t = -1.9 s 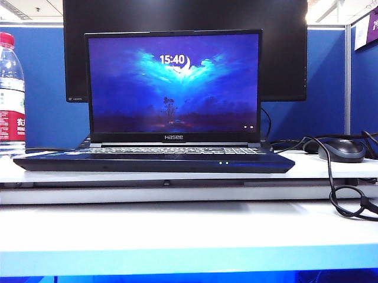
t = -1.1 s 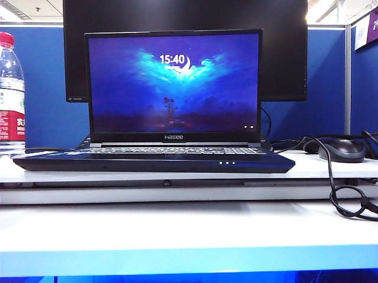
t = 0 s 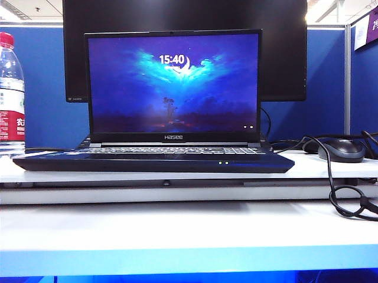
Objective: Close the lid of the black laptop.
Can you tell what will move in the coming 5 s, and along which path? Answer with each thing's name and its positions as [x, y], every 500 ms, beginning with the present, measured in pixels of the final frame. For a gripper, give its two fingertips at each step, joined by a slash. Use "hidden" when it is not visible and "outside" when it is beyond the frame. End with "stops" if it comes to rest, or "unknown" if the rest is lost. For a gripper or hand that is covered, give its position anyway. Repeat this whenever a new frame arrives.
robot's left gripper: outside outside [147, 135]/[154, 130] [146, 167]/[154, 164] [151, 170]/[159, 168] [148, 170]/[156, 168] [144, 172]/[152, 170] [130, 178]/[137, 177] [137, 175]/[144, 173] stops
robot's right gripper: outside outside outside outside [271, 18]/[272, 18] [258, 54]/[258, 54] [251, 49]/[251, 49] [248, 48]/[248, 49] [244, 42]/[244, 42] [234, 49]/[234, 49] [212, 60]/[212, 60]

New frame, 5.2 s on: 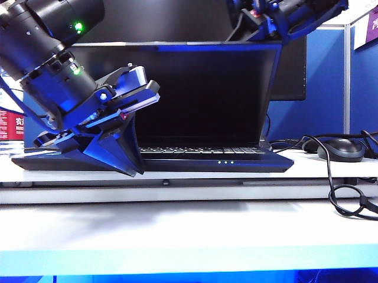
black laptop: [163, 107] [162, 109] [162, 111] [161, 115] [160, 120] [160, 121] [159, 140] [154, 157] stops
robot's left gripper: [138, 174]/[145, 172] [186, 146]/[191, 141] outside outside [138, 58]/[142, 54] [107, 99]/[113, 97] [96, 115]/[102, 113] [87, 134]/[94, 132] [94, 14]/[98, 11] outside outside
robot's right gripper: [210, 64]/[210, 64] [215, 74]/[215, 74] [218, 77]/[218, 78] [215, 83]/[215, 83] [206, 89]/[206, 89] [206, 89]/[207, 90] [213, 97]/[213, 98] [225, 136]/[225, 136] [218, 54]/[218, 55] outside outside

